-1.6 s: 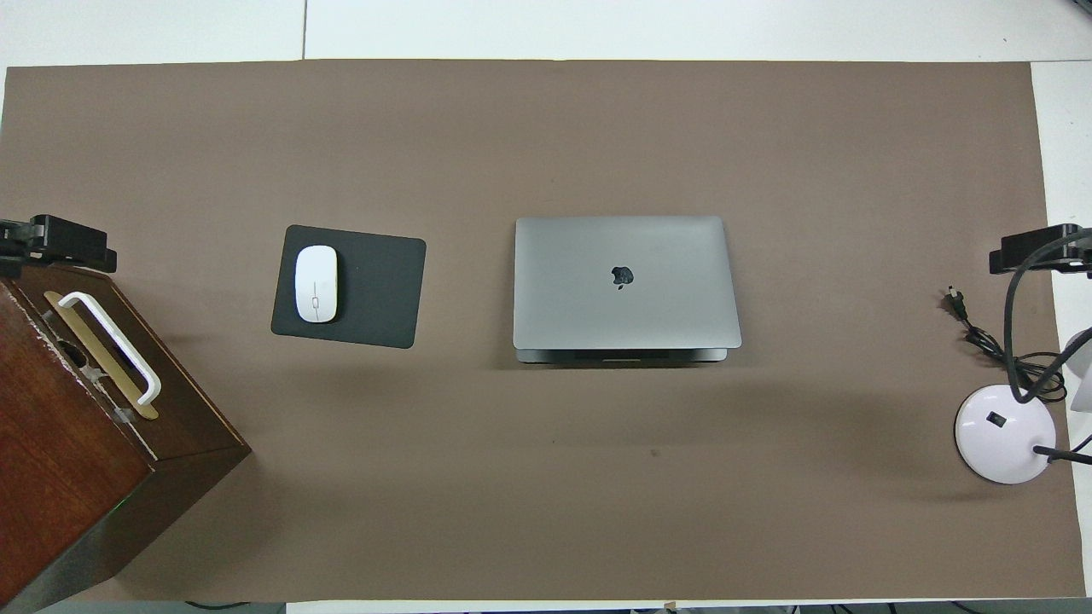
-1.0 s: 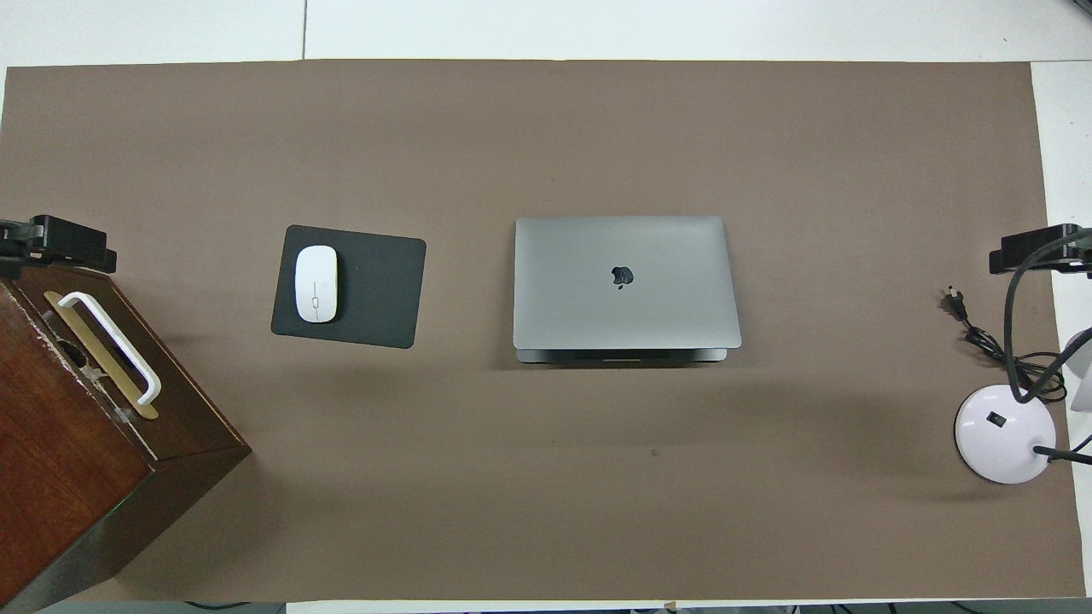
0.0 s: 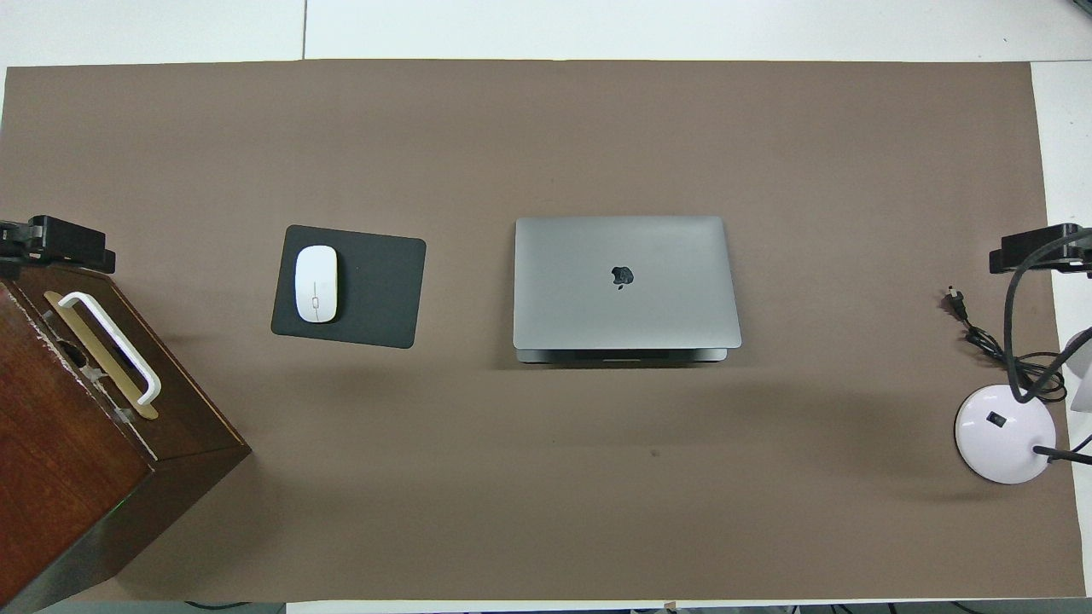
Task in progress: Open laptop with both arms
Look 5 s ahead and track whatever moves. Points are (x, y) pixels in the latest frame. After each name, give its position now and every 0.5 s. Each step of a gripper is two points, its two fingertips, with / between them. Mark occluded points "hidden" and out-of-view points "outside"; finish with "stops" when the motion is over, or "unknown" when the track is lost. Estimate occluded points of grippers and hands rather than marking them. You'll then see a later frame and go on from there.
robot's left gripper: (104, 261)/(14, 268) (97, 262)/(27, 268) (57, 251)/(57, 251) (58, 202)/(57, 202) (121, 230)/(121, 230) (212, 274)/(211, 274) (297, 307)/(296, 307) (363, 329)/(362, 329) (433, 342)/(432, 341) (478, 359)/(478, 359) (507, 377)/(506, 376)
robot's right gripper: (1089, 265)/(998, 261) (1088, 263)/(997, 259) (1047, 262)/(963, 258) (985, 271)/(910, 260) (887, 288)/(823, 265) (770, 309)/(731, 271) (695, 347)/(666, 307) (651, 382)/(626, 342) (650, 384)/(623, 344) (650, 385)/(621, 346) (646, 376)/(615, 339)

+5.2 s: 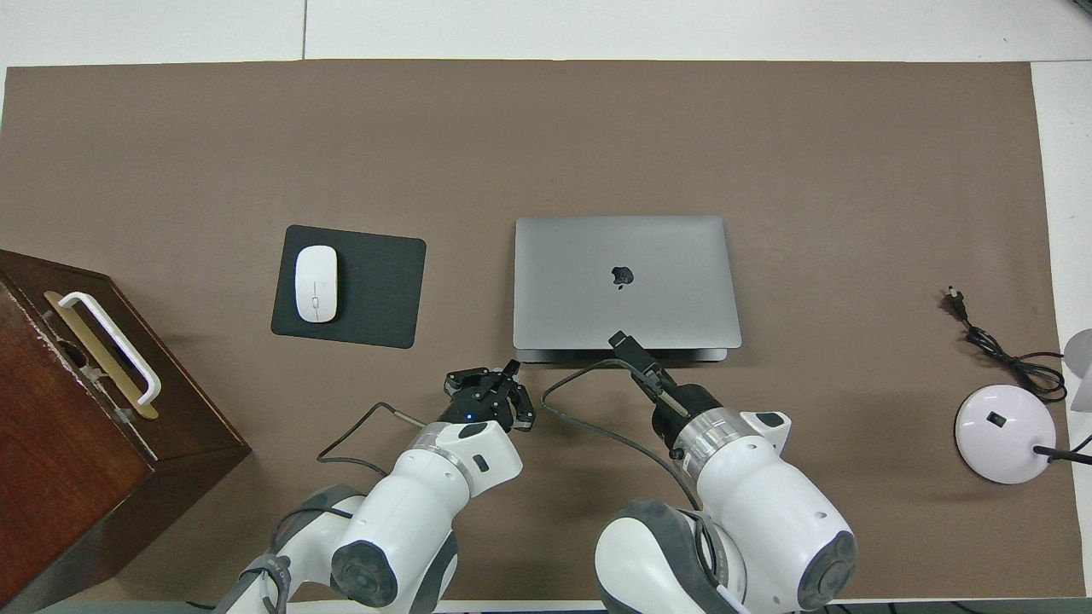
robot's left gripper: (515, 364)/(515, 364) (531, 344)/(530, 344) stops
robot's right gripper: (646, 376)/(615, 338) (646, 363)/(615, 325) (649, 350)/(618, 312) (646, 349)/(615, 311) (629, 362)/(598, 324) (634, 355)/(603, 317) (636, 337)/(604, 298) (628, 325)/(594, 289) (627, 325)/(590, 291) stops

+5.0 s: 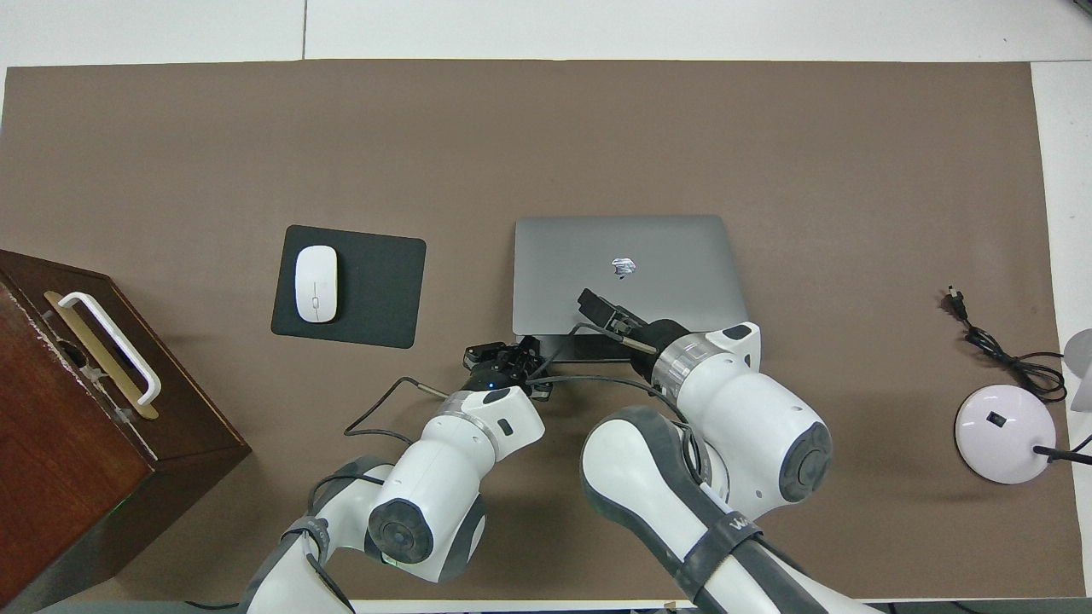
robot's right gripper: (628, 320)/(584, 296) (631, 318)/(586, 294) (668, 299)/(619, 274) (687, 283)/(634, 261) (695, 269)/(639, 247) (714, 249)/(654, 230) (731, 229)/(667, 212) (745, 214)/(678, 198) (752, 205)/(684, 192) (761, 187)/(693, 174) (762, 178)/(694, 165)

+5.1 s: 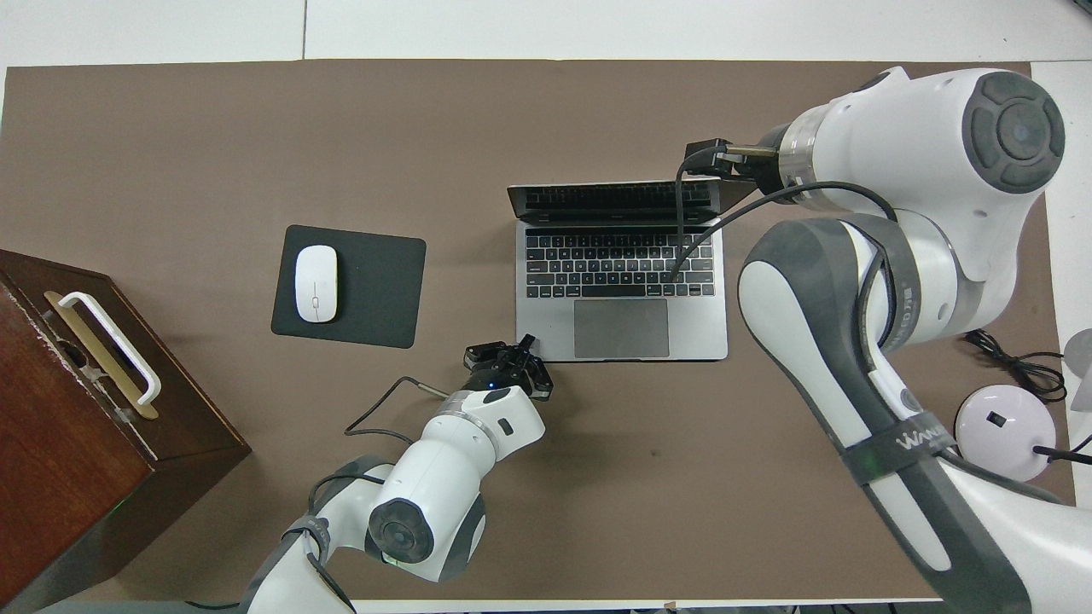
robot's left gripper: (531, 337)/(531, 337) (531, 337)/(531, 337) (531, 337)/(531, 337) (521, 319)/(520, 319) (518, 304)/(518, 304) (489, 286)/(489, 286) (427, 271)/(427, 271) (319, 260)/(318, 260) (205, 264)/(204, 264) (69, 277)/(68, 277) (51, 282)/(26, 279)
robot's right gripper: (763, 177)/(694, 164) (766, 175)/(697, 162) (774, 194)/(704, 182) (892, 212)/(812, 212) (1062, 225)/(974, 231) outside/(1020, 243) outside/(1022, 250) outside/(1019, 250) outside/(1011, 249) outside/(1010, 260) outside/(1011, 275)

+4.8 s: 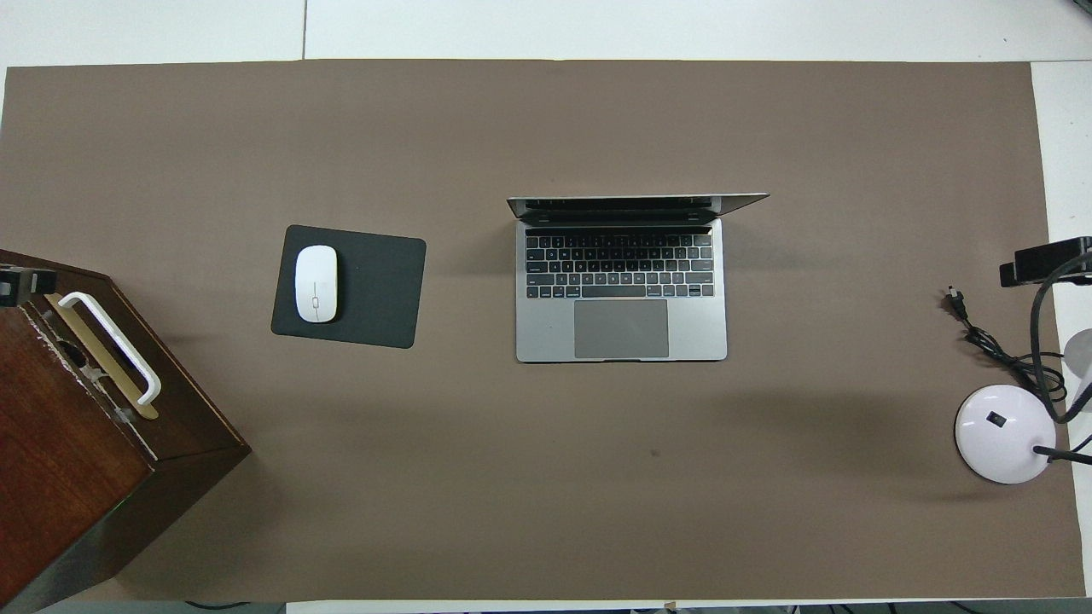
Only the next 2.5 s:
robot's left gripper: (43, 280)/(42, 280) (33, 261)/outside (54, 221)/outside (95, 221)/(7, 234) stops

